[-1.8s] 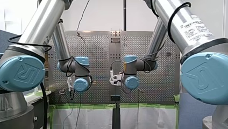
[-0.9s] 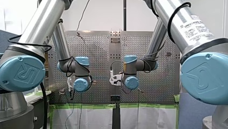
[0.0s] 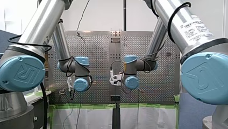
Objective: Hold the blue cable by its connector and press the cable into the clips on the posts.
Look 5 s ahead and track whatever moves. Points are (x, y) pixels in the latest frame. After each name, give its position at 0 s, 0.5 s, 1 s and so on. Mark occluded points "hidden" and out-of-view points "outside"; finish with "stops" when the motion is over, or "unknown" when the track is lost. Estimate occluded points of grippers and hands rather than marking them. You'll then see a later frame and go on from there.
robot's left gripper: (90, 79) (90, 79) (90, 79) (90, 79) (90, 79) (90, 79) (90, 79) (90, 79) (90, 79) (88, 85) (87, 89)
robot's right gripper: (121, 76) (121, 76) (121, 76) (121, 76) (121, 76) (121, 76) (121, 76) (121, 76) (121, 76) (120, 83) (119, 84)

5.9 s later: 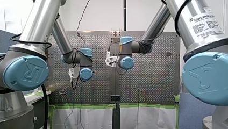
blue cable: (82, 94) (81, 87) (79, 80) (74, 77) (72, 75) (71, 74) (70, 75) (69, 76) stops
robot's left gripper: (88, 70) (89, 58) (84, 44) (78, 35) (76, 33) (74, 35) (70, 32) (71, 34) (71, 39) (70, 38) (69, 36)
robot's right gripper: (117, 61) (118, 47) (117, 42) (116, 42) (113, 41) (110, 35) (107, 34) (104, 33) (104, 36) stops

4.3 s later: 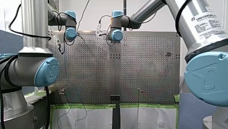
blue cable: (69, 78) (70, 77) (69, 77) (69, 77) (72, 77) (74, 77) (75, 77) (77, 77) stops
robot's left gripper: (70, 38) (70, 37) (69, 37) (69, 37) (70, 37) (70, 38) (70, 38) (69, 39) (69, 41) (70, 45) (74, 43)
robot's right gripper: (104, 36) (105, 35) (106, 35) (107, 35) (110, 36) (114, 36) (114, 38) stops

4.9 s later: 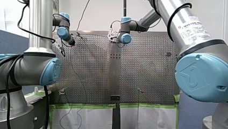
robot's left gripper: (73, 43) (74, 41) (72, 35) (74, 33) (77, 34) (76, 34) (76, 33) (73, 33) (76, 31) (80, 28) (87, 27)

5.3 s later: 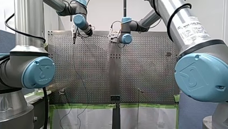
blue cable: (81, 77) (81, 77) (81, 77) (81, 77) (81, 77) (80, 77) (80, 77) (80, 77) (78, 76) (76, 75) (74, 74)
robot's left gripper: (91, 33) (90, 37) (89, 35) (89, 35) (90, 36) (89, 35) (88, 35) (89, 36) (92, 43) (97, 54) (99, 60)
robot's right gripper: (115, 39) (115, 39) (115, 39) (115, 39) (115, 39) (115, 39) (115, 40) (115, 40) (119, 48) (122, 57) (128, 65)

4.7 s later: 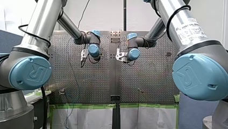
blue cable: (75, 74) (74, 74) (74, 73) (75, 71) (78, 69) (83, 68) (86, 68) (89, 68) (91, 68) (92, 68) (93, 68)
robot's left gripper: (98, 58) (101, 64) (105, 68) (111, 75) (117, 79) (122, 87) (126, 93) (128, 94) (132, 96) (132, 95) (133, 92)
robot's right gripper: (125, 61) (130, 68) (138, 73) (144, 80) (150, 90) (156, 91) (158, 92) (158, 93) (159, 95) (160, 98) (161, 94)

